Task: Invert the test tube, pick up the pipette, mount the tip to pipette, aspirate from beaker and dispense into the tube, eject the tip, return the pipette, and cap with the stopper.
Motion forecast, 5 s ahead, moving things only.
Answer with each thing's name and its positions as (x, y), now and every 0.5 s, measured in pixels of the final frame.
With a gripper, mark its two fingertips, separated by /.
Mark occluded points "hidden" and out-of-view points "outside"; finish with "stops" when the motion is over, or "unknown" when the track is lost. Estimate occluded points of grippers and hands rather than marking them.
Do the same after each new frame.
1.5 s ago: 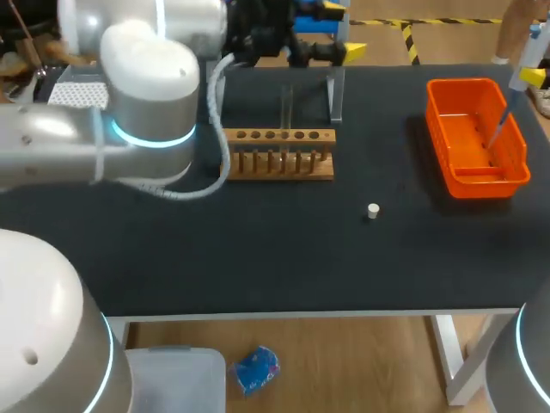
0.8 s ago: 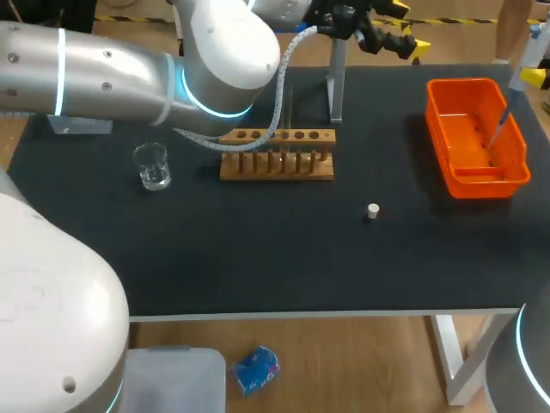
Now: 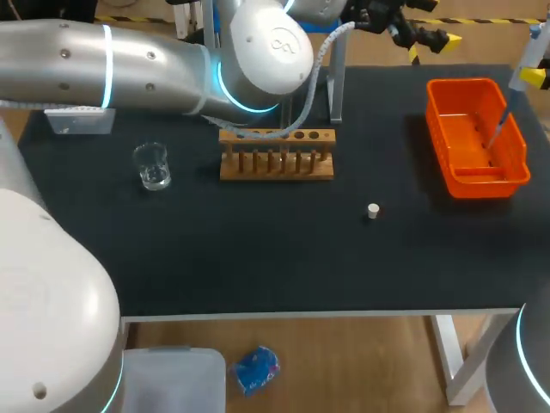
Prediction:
clear pipette tip: (494, 137) (494, 137) (494, 137) (494, 137) (494, 137) (494, 137) (494, 137) (494, 137) (494, 137) (495, 139) (486, 174)
robot's left gripper: (440, 6)/(459, 38) (477, 1)/(496, 34) (480, 1)/(499, 33) (499, 9)/(507, 22) (526, 12)/(526, 12) (531, 11)/(531, 11) (536, 14)/(536, 14) (541, 16)/(541, 16) (544, 20)/(544, 20) (544, 25)/(544, 25) (542, 31)/(542, 31)

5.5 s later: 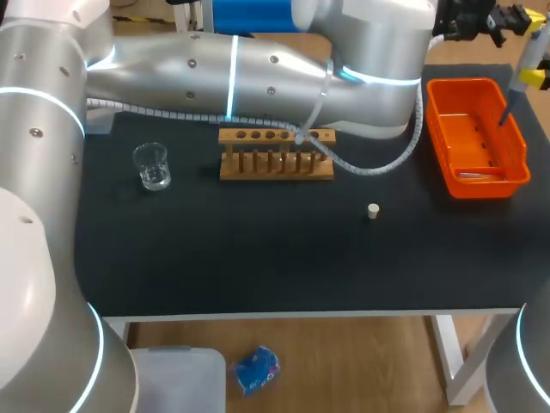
grey and blue pipette: (528, 65) (528, 63) (526, 56) (521, 59) (473, 73) (425, 88) (412, 92) (386, 103) (343, 109) (329, 105) (320, 103)
robot's left gripper: (546, 18)/(546, 18) (528, 2)/(532, 8) outside/(497, 25) outside/(492, 23) (414, 12)/(434, 46) (365, 37)/(382, 70) (341, 42)/(357, 75) (323, 48)/(341, 82) (306, 62)/(320, 95) (304, 71)/(318, 104) (306, 72)/(319, 105)
robot's right gripper: (517, 71)/(516, 63) (517, 70)/(516, 61) (517, 62)/(515, 53) (512, 65)/(510, 56) (467, 80)/(463, 69) (413, 105)/(410, 94) (400, 110)/(396, 99) (375, 120)/(372, 110) (329, 129)/(325, 119) (318, 122)/(314, 111) (306, 120)/(302, 110)

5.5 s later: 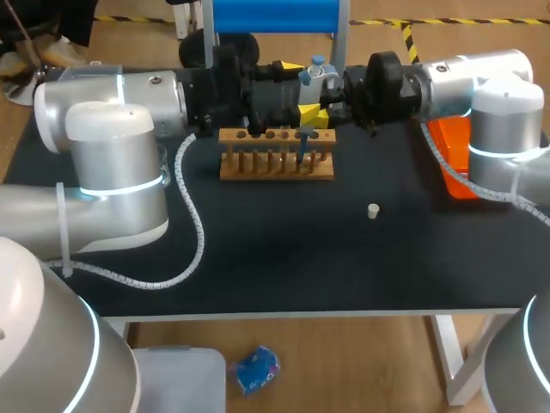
grey and blue pipette: (310, 101) (308, 101) (308, 101) (308, 101) (309, 101) (289, 81) (266, 61) (255, 51) (251, 45) (242, 35) (236, 29)
robot's left gripper: (305, 72)/(319, 105) (307, 75)/(320, 106) (310, 82)/(317, 99) (314, 84)/(320, 99) (316, 86)/(320, 96) (300, 69)/(304, 78) (269, 41)/(277, 48) (263, 28)/(272, 34) (249, 23)/(259, 28) (239, 16)/(250, 19) (235, 11)/(246, 14)
robot's right gripper: (300, 117)/(296, 107) (298, 117)/(294, 107) (297, 117)/(293, 107) (297, 117)/(294, 107) (299, 118)/(295, 108) (317, 129)/(305, 100) (351, 114)/(346, 85) (352, 102)/(354, 74) (348, 96)/(356, 68) (324, 84)/(338, 60) (304, 66)/(318, 47)

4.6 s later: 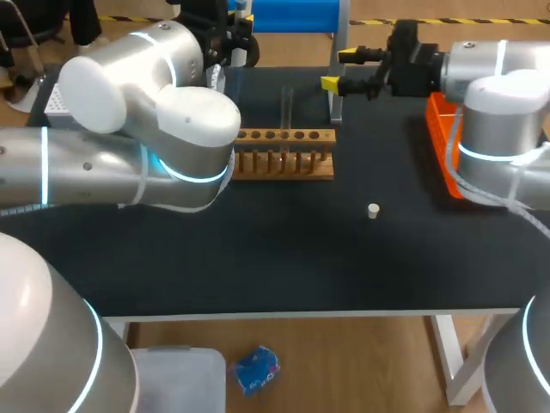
robot's left gripper: (239, 15)/(250, 18) (232, 11)/(244, 14) (228, 11)/(240, 14) (224, 14)/(235, 16) (225, 8)/(236, 9) (223, 1)/(234, 2) (221, 0)/(232, 2) (222, 5)/(234, 7) (223, 11)/(234, 13) (224, 15)/(235, 17) (225, 18)/(236, 19)
robot's right gripper: (319, 81)/(333, 58) (300, 63)/(314, 44) (282, 52)/(299, 35) stops

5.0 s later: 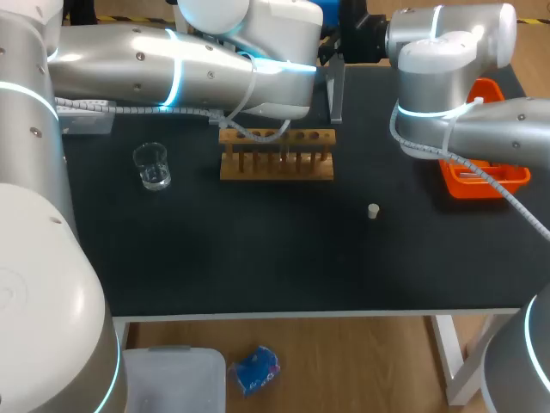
robot's left gripper: (225, 18)/(236, 19) (223, 20)/(236, 21) (210, 18)/(248, 22) (209, 21)/(248, 25) (208, 25)/(249, 30) (209, 32)/(248, 45) (214, 43)/(249, 63) (216, 38)/(246, 63) (218, 53)/(237, 86) (221, 63)/(233, 94) (226, 58)/(235, 84)
robot's right gripper: (279, 51)/(296, 34) (279, 51)/(296, 34) (279, 51)/(296, 34) (279, 51)/(296, 34) (279, 51)/(296, 34) (283, 51)/(297, 32) (304, 57)/(313, 36) (307, 59)/(313, 37) (338, 73)/(340, 46) (360, 91)/(362, 61) (364, 98)/(367, 67)

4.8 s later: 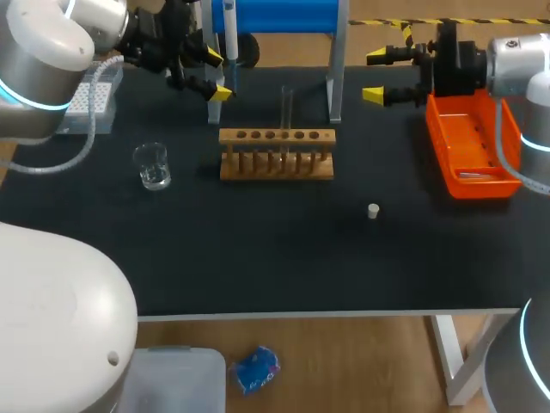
robot's left gripper: (222, 64)/(230, 92) (244, 61)/(254, 90) (256, 69)/(265, 97) stops
robot's right gripper: (360, 92)/(362, 62) (386, 113)/(390, 82) (412, 143)/(418, 113) (421, 163)/(427, 132) (417, 171)/(425, 141) (403, 209)/(420, 181) (396, 212)/(417, 185) (388, 216)/(409, 194) (373, 219)/(395, 197) (366, 217)/(384, 200) (362, 213)/(377, 199)

